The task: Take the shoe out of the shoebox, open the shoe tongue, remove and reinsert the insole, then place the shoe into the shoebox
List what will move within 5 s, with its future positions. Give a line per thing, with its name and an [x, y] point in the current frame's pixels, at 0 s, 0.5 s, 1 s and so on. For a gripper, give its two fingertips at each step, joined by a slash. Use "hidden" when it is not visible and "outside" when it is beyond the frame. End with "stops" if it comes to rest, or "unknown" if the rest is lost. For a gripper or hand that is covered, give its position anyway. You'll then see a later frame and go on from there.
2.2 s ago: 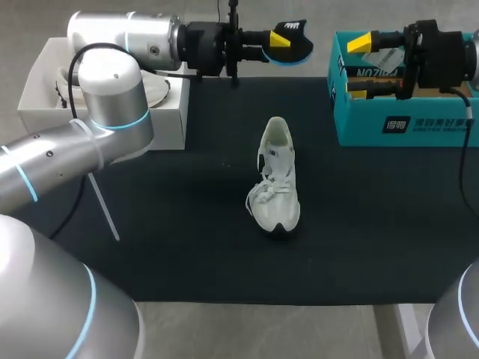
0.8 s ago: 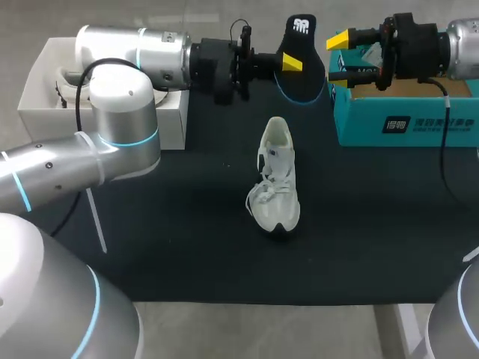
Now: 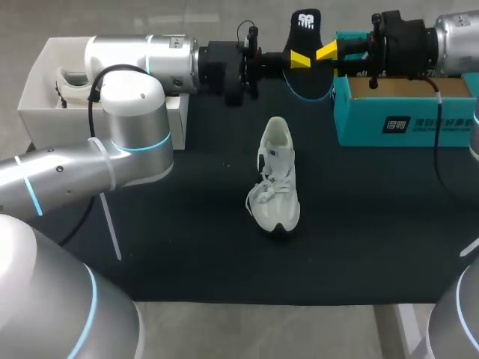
black insole: [308, 58] [308, 58] [310, 57] [309, 49] [305, 30] [295, 24] [295, 19] [293, 15] [293, 15] [291, 28] [289, 41]
robot's left gripper: [309, 66]/[309, 67] [310, 67]/[310, 68] [284, 51]/[282, 76] [231, 49]/[224, 88] [181, 71]/[166, 107] [139, 83]/[120, 114] [134, 94]/[115, 125] stops
robot's right gripper: [316, 57]/[317, 65] [315, 62]/[315, 64] [318, 59]/[318, 61] [317, 57]/[317, 58] [314, 31]/[314, 32] [302, 30]/[303, 32] [302, 25]/[302, 26] [301, 19]/[301, 20] [301, 19]/[301, 20] [301, 19]/[301, 20] [297, 41]/[298, 41]

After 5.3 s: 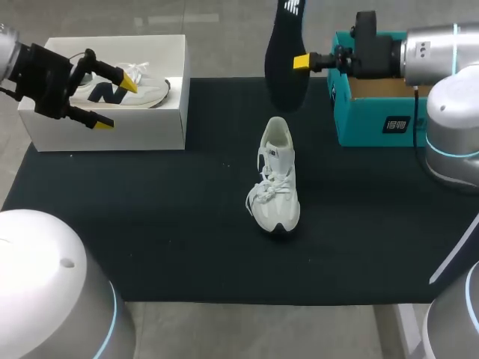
black insole: [287, 49] [285, 49] [282, 51] [280, 65] [278, 79] [277, 89] [278, 95] [279, 102] [279, 108] [277, 113] [278, 122]
robot's right gripper: [294, 64]/[295, 65] [292, 62]/[293, 62] [289, 69]/[290, 69] [288, 82]/[288, 82] [282, 98]/[283, 98] [283, 106]/[284, 106] [282, 118]/[282, 117] [280, 130]/[281, 129] [284, 123]/[284, 122] [281, 128]/[282, 128] [283, 138]/[283, 138]

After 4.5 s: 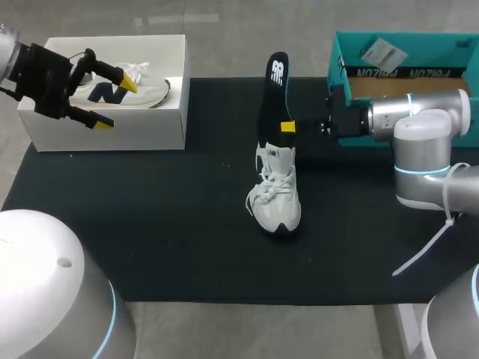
black insole: [277, 113] [278, 122] [278, 131] [278, 131] [278, 131] [277, 138] [276, 144] [276, 147] [276, 147] [274, 153] [274, 162]
robot's right gripper: [281, 128]/[282, 128] [283, 138]/[283, 138] [281, 147]/[282, 147] [283, 135]/[286, 133] [283, 130]/[283, 129] [283, 140]/[283, 139] [280, 149]/[280, 149] [280, 142]/[283, 141] [281, 126]/[282, 125] [280, 137]/[280, 137] [277, 150]/[277, 150]

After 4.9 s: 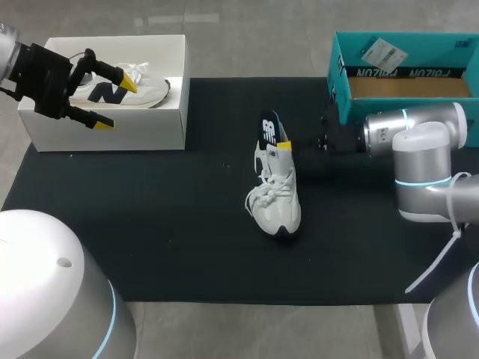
black insole: [274, 162] [275, 162] [275, 162] [274, 173] [275, 177] stops
robot's right gripper: [277, 149]/[277, 149] [277, 138]/[280, 137] [277, 127]/[279, 127] [277, 141]/[277, 141] [276, 149]/[276, 149] [277, 138]/[279, 137] [276, 139]/[276, 139] [274, 146]/[274, 146] [274, 139]/[279, 138] [279, 133]/[283, 132] [287, 122]/[287, 122]

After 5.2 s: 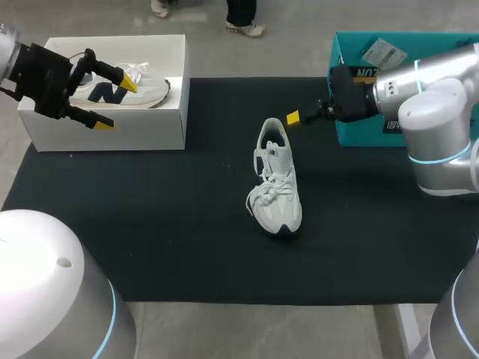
robot's right gripper: [288, 121]/[288, 121] [283, 120]/[283, 120] [277, 131]/[277, 131] [277, 131]/[277, 131] [277, 124]/[277, 124] [268, 127]/[269, 127] [263, 134]/[264, 134] [266, 134]/[266, 134] [274, 143]/[274, 143] [272, 157]/[272, 157] [271, 153]/[271, 153]

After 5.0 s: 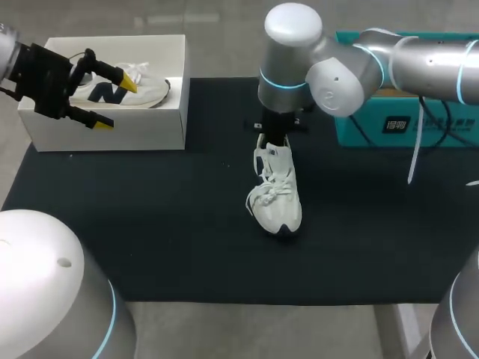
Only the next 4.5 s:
robot's right gripper: [271, 153]/[271, 153] [275, 153]/[275, 153] [272, 159]/[272, 159] [274, 162]/[274, 162] [274, 148]/[274, 148] [278, 156]/[278, 156] [265, 156]/[285, 156] [257, 159]/[292, 160] [251, 163]/[288, 163] [260, 166]/[281, 166]

